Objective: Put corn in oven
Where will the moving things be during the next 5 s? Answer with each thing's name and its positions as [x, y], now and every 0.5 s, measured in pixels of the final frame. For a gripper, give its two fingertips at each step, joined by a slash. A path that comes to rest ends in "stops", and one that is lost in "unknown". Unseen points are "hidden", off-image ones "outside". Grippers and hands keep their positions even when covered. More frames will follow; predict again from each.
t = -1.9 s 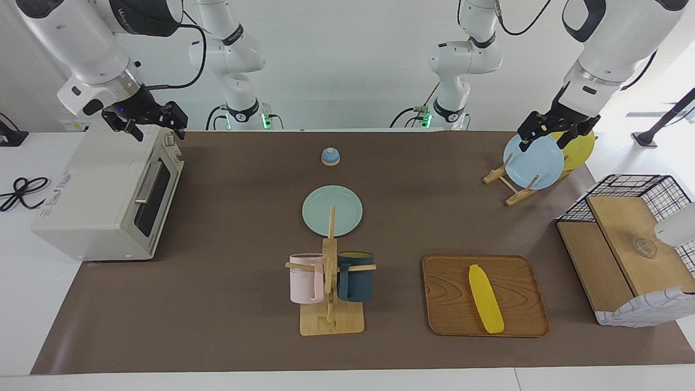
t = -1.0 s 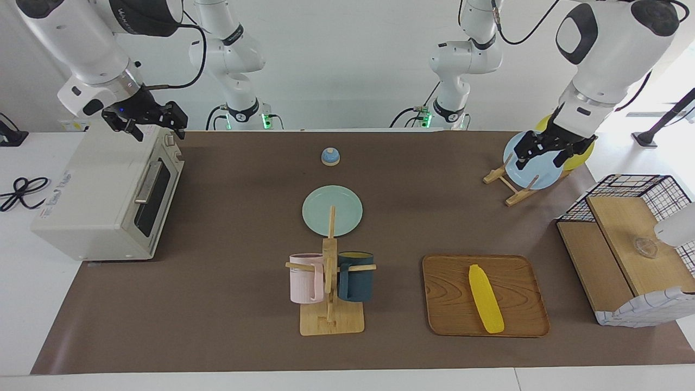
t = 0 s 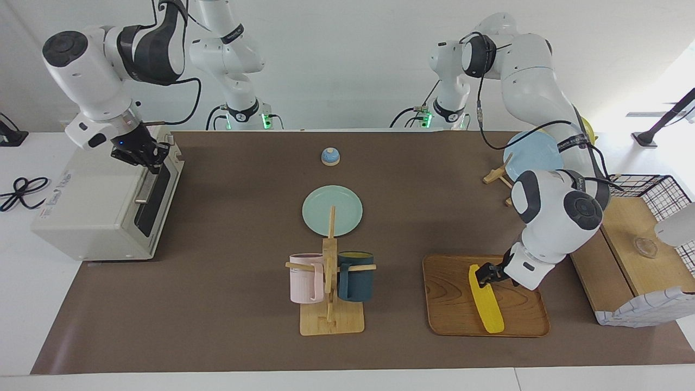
yellow corn cob: [485, 298] [486, 298] [488, 299] [474, 277] [425, 228] [355, 205] [337, 205] [334, 208] stops
toaster oven door with glass window: [155, 198] [155, 198] [155, 198] [156, 198] [162, 200] [174, 205] [182, 208] [187, 212] stops
robot's left gripper: [481, 285]/[512, 283] [477, 299]/[507, 297] [478, 306]/[497, 305] [476, 291]/[495, 290] [416, 227]/[435, 228] [338, 203]/[355, 205] [327, 210]/[343, 212] [323, 210]/[348, 212] [361, 206]/[391, 205] [451, 211]/[483, 206] [510, 181]/[544, 179]
robot's right gripper: [156, 172]/[157, 172] [147, 181]/[148, 181] [148, 185]/[148, 185] [149, 185]/[150, 185] [168, 188]/[169, 188] [202, 203]/[202, 203] [213, 212]/[213, 211] [219, 217]/[219, 217] [222, 222]/[222, 222] [245, 219]/[252, 218] [312, 191]/[329, 191]

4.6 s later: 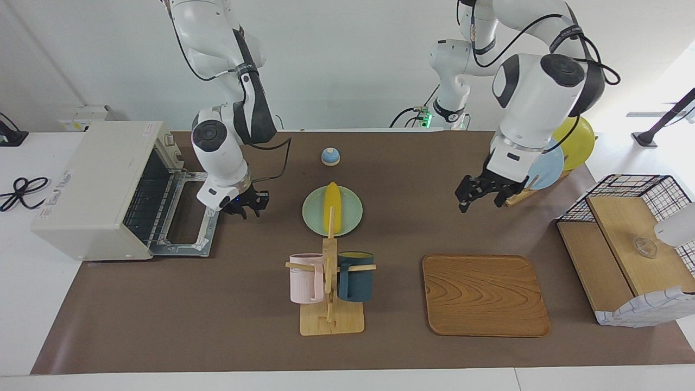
yellow corn cob: [332, 209] [332, 209] [332, 209] [332, 209] [332, 208] [312, 203] [271, 208] [210, 200] [167, 196] [143, 199] [139, 200]
light green plate: [332, 211] [332, 211] [332, 211] [332, 211] [332, 211] [315, 204] [272, 208] [211, 196] [171, 194] [147, 200] [143, 200]
robot's left gripper: [465, 210]/[497, 205] [509, 173]/[544, 172] [519, 150]/[553, 148] [519, 157]/[553, 155] [524, 151]/[559, 149] [523, 150]/[558, 148] [522, 150]/[557, 148] [522, 156]/[558, 154] [522, 159]/[557, 157] stops
robot's right gripper: [246, 216]/[258, 215] [323, 188]/[341, 188] [347, 200]/[363, 200] [353, 199]/[368, 199] [349, 201]/[360, 201] [341, 201]/[342, 201] [303, 203]/[303, 203] [244, 192]/[245, 192] [203, 189]/[203, 189] [175, 194]/[176, 194] [170, 196]/[171, 196]

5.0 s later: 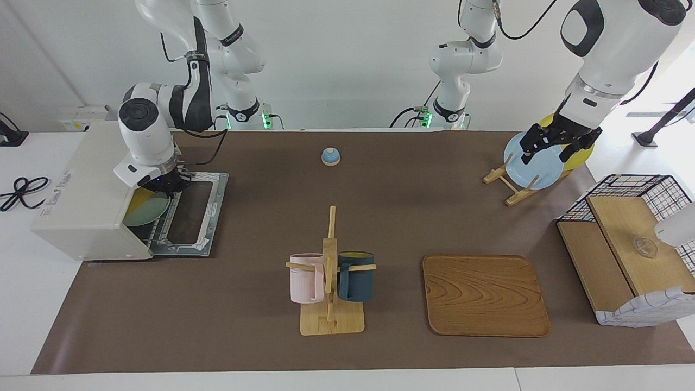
yellow corn cob: [139, 200] [140, 200] [150, 200] [153, 200] [153, 200] [153, 200] [153, 200] [151, 198] [148, 197] hidden hidden
toaster oven door with glass window: [190, 213] [190, 213] [190, 213] [190, 213] [190, 213] [190, 213] [190, 213] [186, 210] [170, 203] [156, 198] [155, 198]
robot's right gripper: [170, 196]/[171, 196] [168, 196]/[176, 196] [198, 199]/[198, 199] [213, 197]/[213, 197] [240, 194]/[240, 194] [235, 194]/[235, 194] [229, 192]/[230, 192] [226, 190]/[226, 190] [189, 175]/[189, 175] [153, 166]/[153, 166] [151, 149]/[151, 149]

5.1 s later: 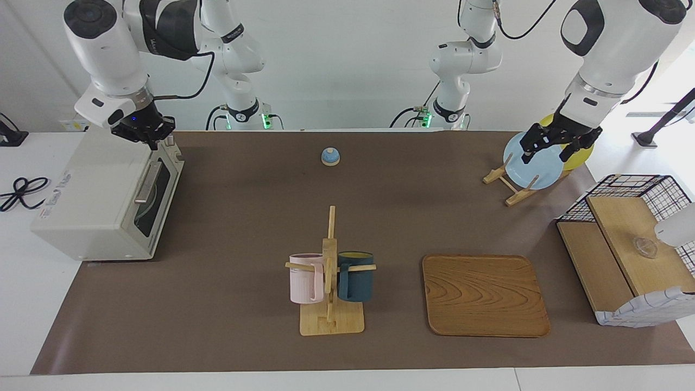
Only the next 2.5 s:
robot's right gripper: [153, 147]/[154, 147] [148, 141]/[172, 138] [144, 137]/[184, 132] stops

